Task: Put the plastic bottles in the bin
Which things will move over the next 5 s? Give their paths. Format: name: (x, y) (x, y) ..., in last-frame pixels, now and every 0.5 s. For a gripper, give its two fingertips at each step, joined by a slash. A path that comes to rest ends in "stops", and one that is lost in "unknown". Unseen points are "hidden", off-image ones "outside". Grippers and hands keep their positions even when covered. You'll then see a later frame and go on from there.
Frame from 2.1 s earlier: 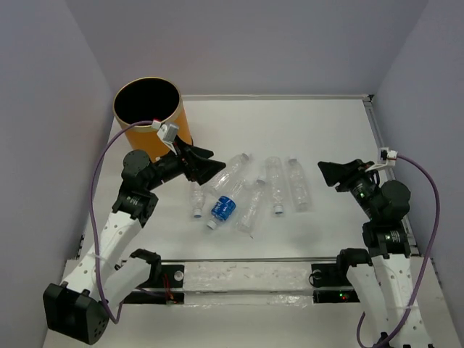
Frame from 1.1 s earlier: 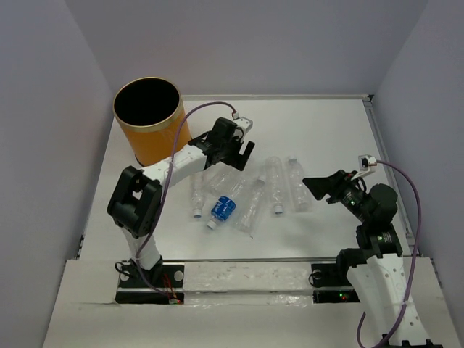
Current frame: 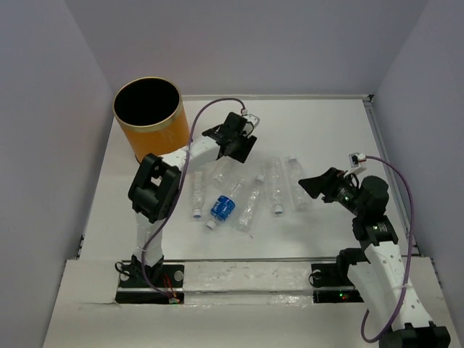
clear plastic bottle: (227, 163) (194, 78) (133, 76) (141, 102) (157, 131) stops
clear plastic bottle: (299, 185) (299, 185) (299, 185) (299, 185) (301, 184) (311, 176) (262, 138) (208, 103) (177, 82) (168, 89) (152, 118)
robot's left gripper: (232, 149)/(245, 157) (189, 60)/(209, 61) (107, 63)/(123, 52) (112, 85)/(134, 71) (138, 74)/(164, 64) (185, 157)/(209, 155) (179, 187)/(201, 181) (179, 193)/(199, 184) (183, 194)/(202, 185) (180, 193)/(199, 185) (182, 177)/(203, 168)
robot's right gripper: (299, 180)/(310, 182) (301, 167)/(316, 172) (292, 166)/(312, 170) (286, 163)/(305, 167) (290, 165)/(302, 167) (306, 155)/(319, 157) (267, 122)/(279, 120) (169, 54)/(181, 49) (171, 55)/(182, 55) (167, 71)/(178, 70) (183, 91)/(195, 88)

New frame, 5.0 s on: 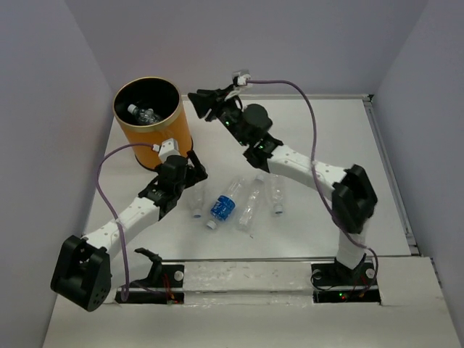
clear plastic bottle: (197, 188) (197, 188) (197, 176) (181, 129) (139, 87) (145, 119) (143, 121) (142, 122) (142, 122) (142, 122) hidden
clear plastic bottle: (276, 184) (276, 184) (276, 184) (276, 184) (279, 178) (286, 159) (234, 117) (174, 73) (160, 79) (163, 98) (145, 117)
robot's left gripper: (182, 176)/(203, 168) (187, 176)/(207, 170) (189, 170)/(203, 166) (173, 108)/(190, 103) (109, 72)/(125, 61) (104, 78)/(128, 62) (130, 105)/(155, 95) (172, 186)/(191, 179) (191, 196)/(207, 190) (200, 199)/(220, 195) (213, 184)/(234, 184)
robot's right gripper: (191, 93)/(199, 90) (230, 149)/(247, 143) (266, 162)/(287, 161) (264, 168)/(284, 166) (271, 167)/(282, 166) (282, 139)/(294, 139) (219, 101)/(231, 98) (169, 47)/(181, 45) (159, 57)/(172, 55) (156, 82)/(179, 73) (226, 110)/(230, 109)

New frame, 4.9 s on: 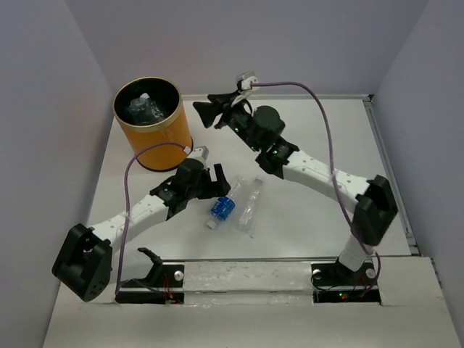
plastic bottle with blue label: (227, 202) (227, 202) (226, 201) (212, 170) (146, 99) (144, 105) (141, 110) (140, 112) (141, 114) stops
clear plastic bottle: (251, 205) (251, 205) (251, 205) (247, 206) (249, 204) (246, 186) (220, 128) (187, 93) (169, 94) (162, 96) (151, 101)
robot's left gripper: (208, 188)/(229, 187) (224, 180)/(245, 183) (227, 185)/(241, 187) (209, 152)/(224, 151) (131, 82)/(147, 73) (100, 74)/(121, 56) (108, 96)/(129, 80) (136, 154)/(160, 145) (158, 173)/(181, 167) (151, 171)/(174, 164) (167, 169)/(187, 169)
robot's right gripper: (198, 101)/(210, 95) (260, 180)/(279, 179) (254, 194)/(271, 196) (242, 192)/(257, 196) (244, 190)/(251, 193) (245, 180)/(252, 181) (221, 111)/(228, 111) (176, 52)/(186, 49) (164, 85)/(181, 77) (169, 84)/(190, 69) (249, 158)/(270, 148)

